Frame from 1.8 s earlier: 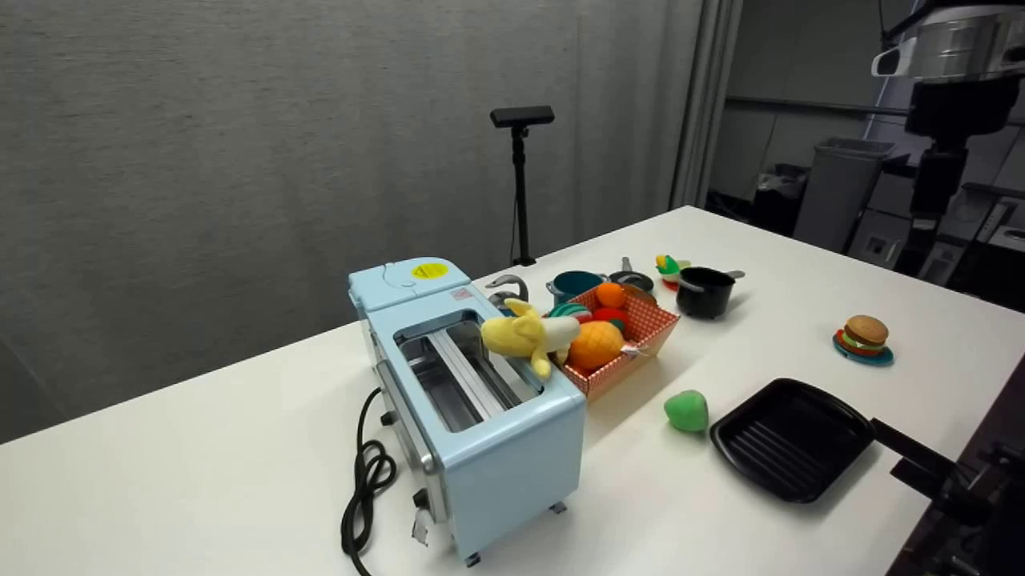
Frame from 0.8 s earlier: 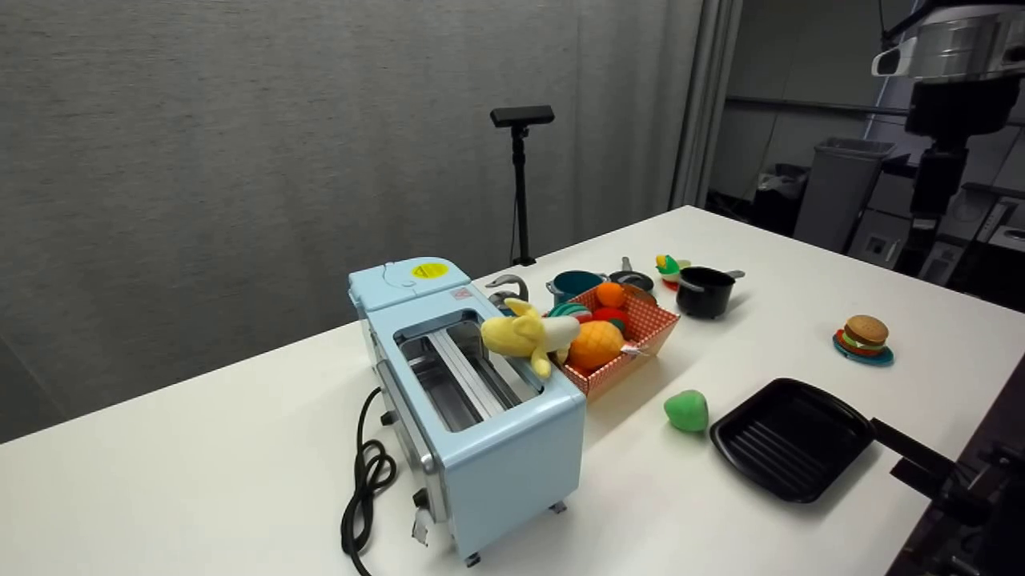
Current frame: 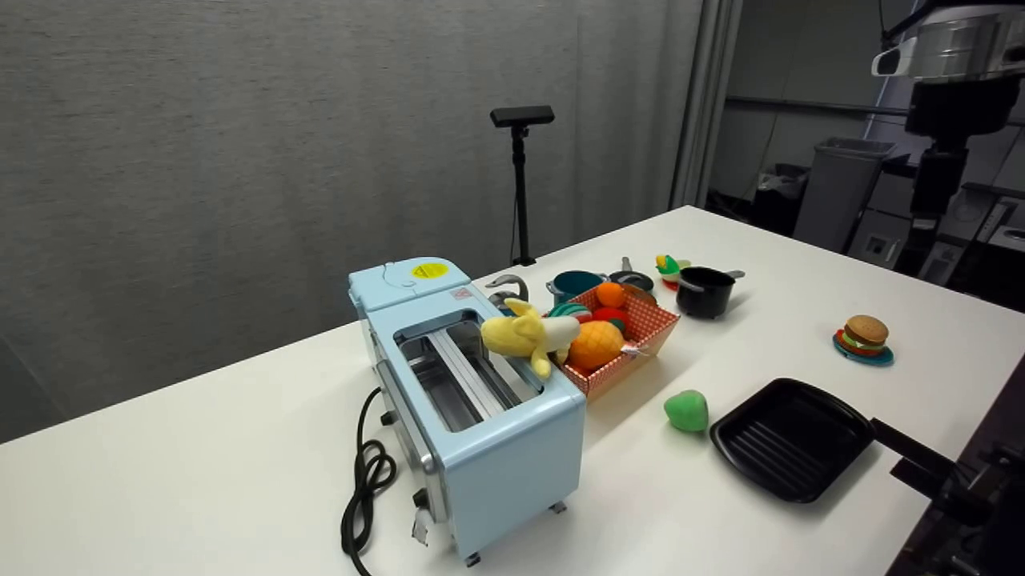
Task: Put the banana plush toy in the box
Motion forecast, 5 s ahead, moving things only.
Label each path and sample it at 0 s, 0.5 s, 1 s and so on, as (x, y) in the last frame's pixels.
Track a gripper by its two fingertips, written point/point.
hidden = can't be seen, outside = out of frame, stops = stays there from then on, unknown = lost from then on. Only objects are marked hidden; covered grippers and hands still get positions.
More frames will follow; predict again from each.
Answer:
gripper: (929, 221)/(919, 246) (929, 221)/(920, 246) (902, 248)/(895, 278) (844, 295)/(842, 332) (797, 299)/(802, 342) (768, 306)/(777, 353) (740, 329)/(748, 379) (711, 339)/(718, 389) (681, 318)/(683, 366) (649, 317)/(645, 367) (627, 317)/(620, 366)

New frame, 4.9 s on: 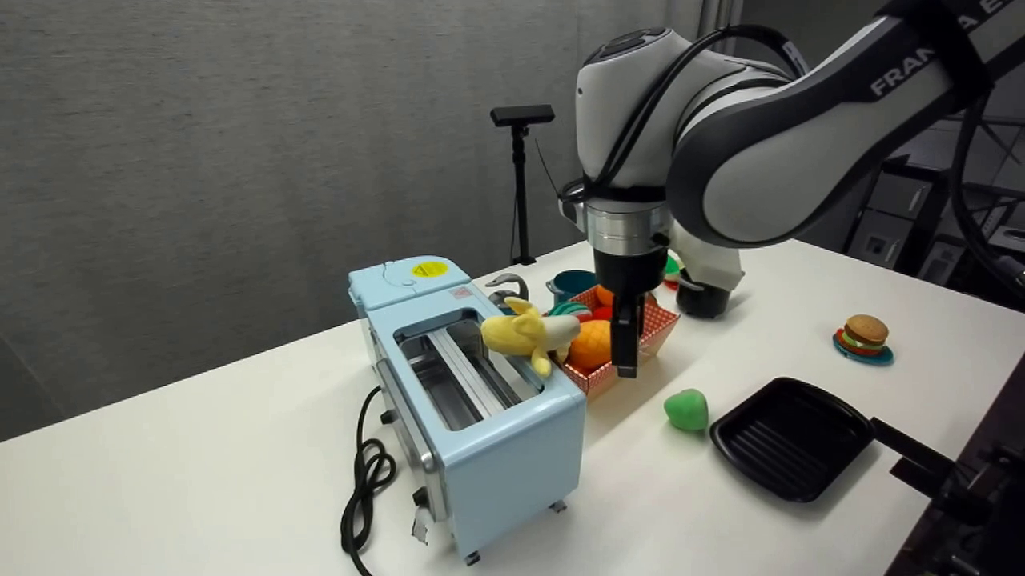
yellow banana plush toy: (528, 334) (528, 334) (528, 334) (528, 334) (526, 336) (520, 338) (525, 331) (547, 307) (587, 275) (603, 276) (604, 273)
gripper: (632, 323)/(626, 372) (614, 300)/(604, 347) (592, 297)/(582, 344) (571, 313)/(559, 361) (558, 330)/(547, 376) (550, 347)/(545, 366) (551, 350)/(550, 354) (571, 321)/(570, 325) (614, 293)/(613, 296) (626, 298)/(624, 301) (618, 307)/(615, 310)

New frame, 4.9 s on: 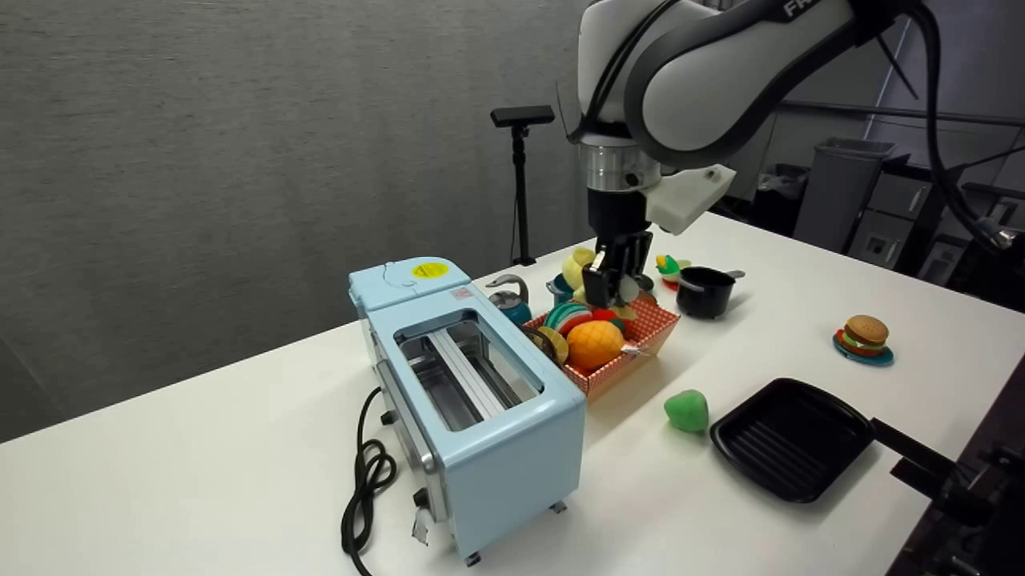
yellow banana plush toy: (601, 277) (625, 250) (672, 208) (688, 217) (686, 235) (689, 233) (680, 241) (668, 251) (656, 261) (648, 266) (641, 286)
gripper: (619, 306)/(616, 309) (635, 278)/(632, 280) (693, 222)/(690, 224) (701, 243)/(698, 244) (697, 264)/(694, 265) (697, 260)/(694, 261) (705, 253)/(702, 254) (696, 262)/(693, 263) (665, 288)/(662, 290) (657, 293)/(654, 295) (664, 291)/(653, 297)

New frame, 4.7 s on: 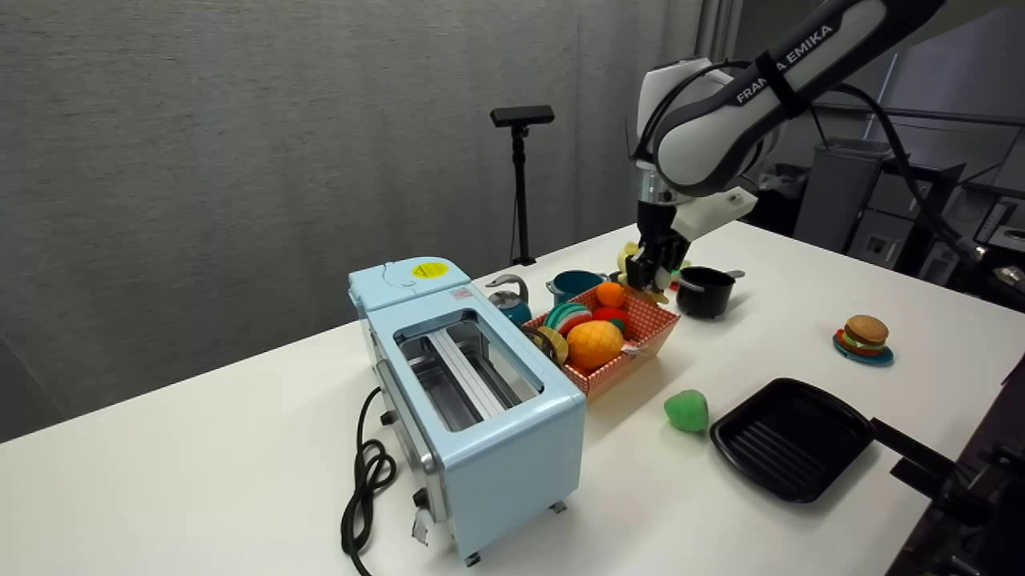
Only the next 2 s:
yellow banana plush toy: (644, 269) (639, 301) (636, 320) stops
gripper: (657, 294)/(654, 295) (670, 287)/(650, 299) (678, 278)/(643, 298) stops

